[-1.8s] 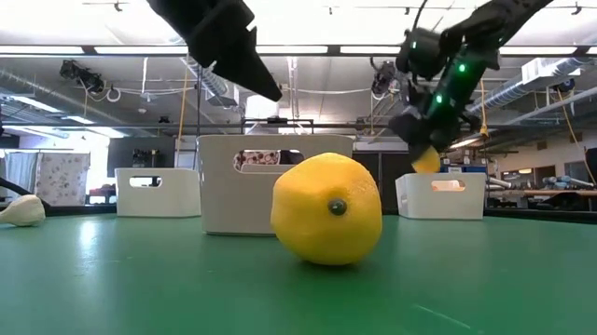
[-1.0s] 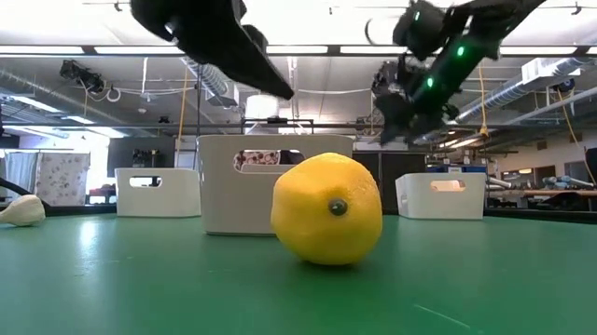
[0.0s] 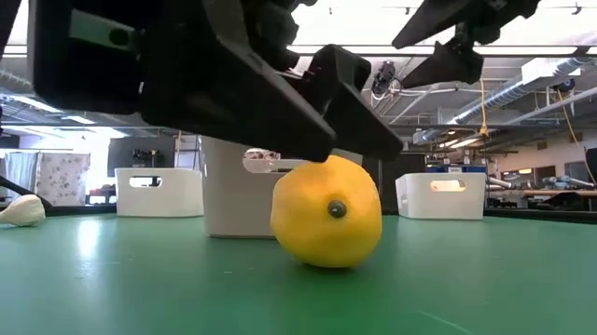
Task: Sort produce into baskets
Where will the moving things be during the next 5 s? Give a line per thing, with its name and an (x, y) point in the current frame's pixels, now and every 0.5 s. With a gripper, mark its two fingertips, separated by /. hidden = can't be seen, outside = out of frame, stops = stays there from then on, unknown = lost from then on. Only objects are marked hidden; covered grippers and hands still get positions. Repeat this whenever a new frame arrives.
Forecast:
yellow lemon: (326, 211) (328, 212) (330, 212) (370, 130) (382, 69) (392, 77) (426, 124) (434, 152) (442, 180) (443, 186) (443, 186)
white plastic basket: (281, 184) (288, 186) (295, 188) (295, 188) (295, 188) (295, 188) (295, 188) (295, 188) (295, 188) (302, 187) (312, 187)
robot's left gripper: (390, 158)/(319, 155) (352, 210)/(283, 229) (356, 201)/(301, 218) (377, 89)/(375, 91) (379, 52)/(389, 56) (354, 86)/(368, 89) (296, 160)/(304, 172) (332, 141)/(354, 128) (302, 163)/(316, 162) (345, 138)/(368, 102) (223, 114)/(220, 115)
robot's right gripper: (393, 49)/(402, 87) (405, 34)/(410, 78) (409, 28)/(414, 73) (417, 56)/(425, 109) (363, 34)/(379, 91) (375, 71)/(386, 96) (424, 125)/(439, 126) (423, 139)/(454, 132) (416, 131)/(443, 132) (410, 99)/(431, 114) (423, 87)/(440, 107)

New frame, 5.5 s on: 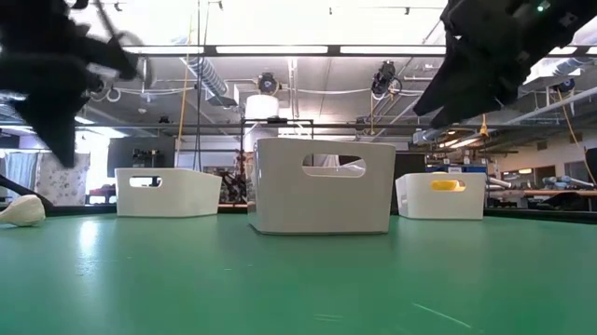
garlic bulb: (23, 211) (23, 211) (59, 189) (237, 32) (280, 22) (294, 37) (312, 112) (323, 157) hidden hidden hidden
robot's left gripper: (72, 158)/(73, 166) (31, 206)/(30, 213) (70, 192)/(69, 194) (243, 32)/(237, 21) (290, 16)/(287, 15) (299, 9)/(296, 6) (258, 68)/(252, 68) (24, 169)/outside outside outside (64, 148)/(46, 152)
robot's right gripper: (415, 114)/(433, 128) (407, 124)/(427, 135) (399, 115)/(420, 132) (306, 24)/(317, 89) (294, 1)/(298, 63) (293, 7)/(293, 45) (301, 88)/(302, 94) (312, 134)/(324, 146) (309, 130)/(325, 147) (309, 129)/(324, 147) (294, 83)/(305, 119)

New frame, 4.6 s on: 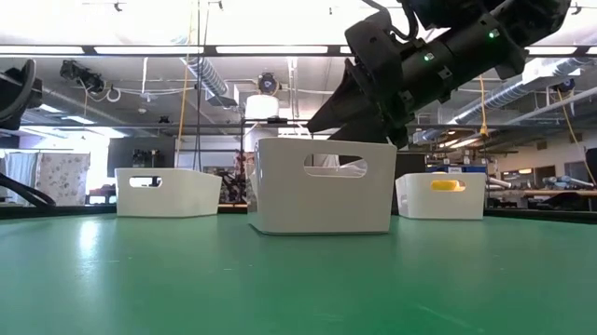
garlic bulb: hidden (118, 128) (241, 90) (281, 59) (287, 58) (287, 60) hidden hidden hidden hidden hidden
robot's left gripper: outside (111, 125)/(99, 128) (234, 86)/(239, 80) (275, 56)/(281, 47) (277, 60)/(282, 51) (271, 99)/(276, 92) (260, 110)/(268, 93) outside outside outside outside
robot's right gripper: (309, 129)/(324, 147) (292, 73)/(302, 111) (291, 37)/(296, 78) (290, 38)/(296, 59) (291, 37)/(293, 46) (302, 65)/(303, 67) (303, 71)/(305, 74) (305, 76)/(307, 79) (308, 86)/(310, 89) (307, 87)/(309, 89) (302, 80)/(303, 83)

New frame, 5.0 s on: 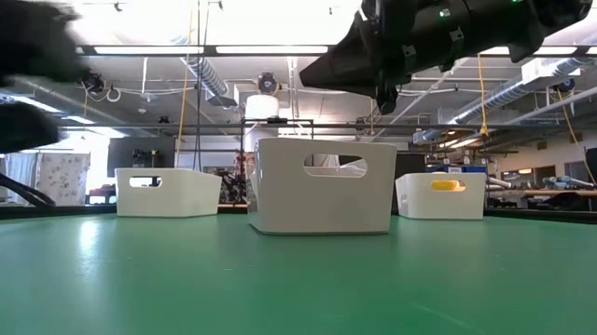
garlic bulb: hidden (220, 74) (269, 109) hidden hidden hidden hidden hidden hidden hidden hidden
robot's left gripper: outside (221, 86)/(215, 77) (270, 116)/(273, 114) (256, 148)/(263, 153) (232, 163)/(239, 168) (266, 164)/(275, 167) (267, 145)/(276, 147) (271, 120)/(281, 117) (274, 112)/(284, 106) stops
robot's right gripper: (302, 80)/(303, 83) (336, 105)/(337, 107) (401, 35)/(400, 40) (507, 124)/(507, 135) outside outside outside outside outside outside outside

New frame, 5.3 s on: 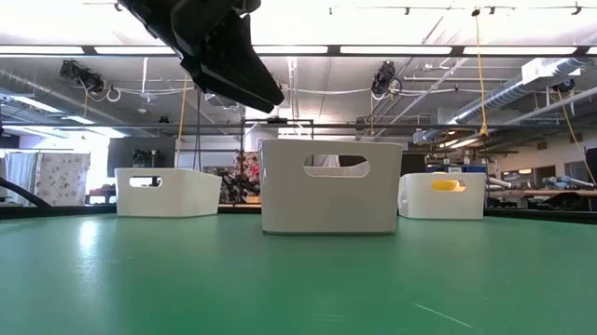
garlic bulb: hidden hidden (568, 184) (490, 184) (393, 184) (353, 187) stops
robot's left gripper: (272, 109)/(281, 100) (272, 121)/(282, 115) (270, 128)/(280, 121) (268, 124)/(278, 116) (266, 126)/(274, 119) (262, 127)/(269, 120) (262, 127)/(267, 123) (275, 114)/(279, 108) stops
robot's right gripper: outside outside outside (465, 113)/(461, 114) (364, 87)/(366, 94) (414, 18)/(394, 67) outside outside outside outside outside

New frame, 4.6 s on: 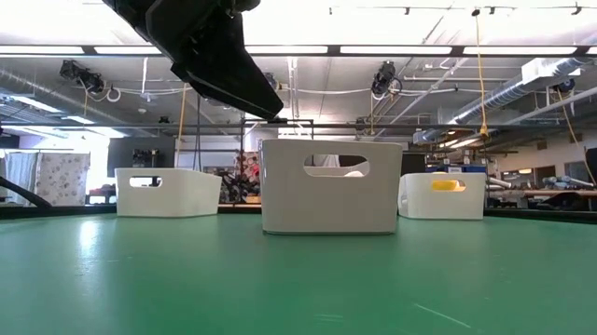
garlic bulb: hidden hidden (448, 73) (332, 181) hidden hidden hidden hidden hidden hidden hidden
robot's left gripper: (274, 115)/(280, 107) (273, 115)/(280, 107) (272, 116)/(281, 106) (229, 137)/(242, 140) (260, 171)/(263, 172) (251, 149)/(254, 153) (230, 86)/(231, 82) (211, 90)/(211, 90) (189, 84)/(189, 84) (165, 61)/(165, 61) (161, 69)/(161, 69)
robot's right gripper: outside outside (440, 49)/(440, 50) (344, 89)/(347, 93) (359, 95)/(365, 95) (378, 47)/(382, 50) (381, 42)/(381, 42) (396, 68)/(396, 68) (414, 67)/(414, 67) (438, 66)/(438, 66) (451, 70)/(451, 70)

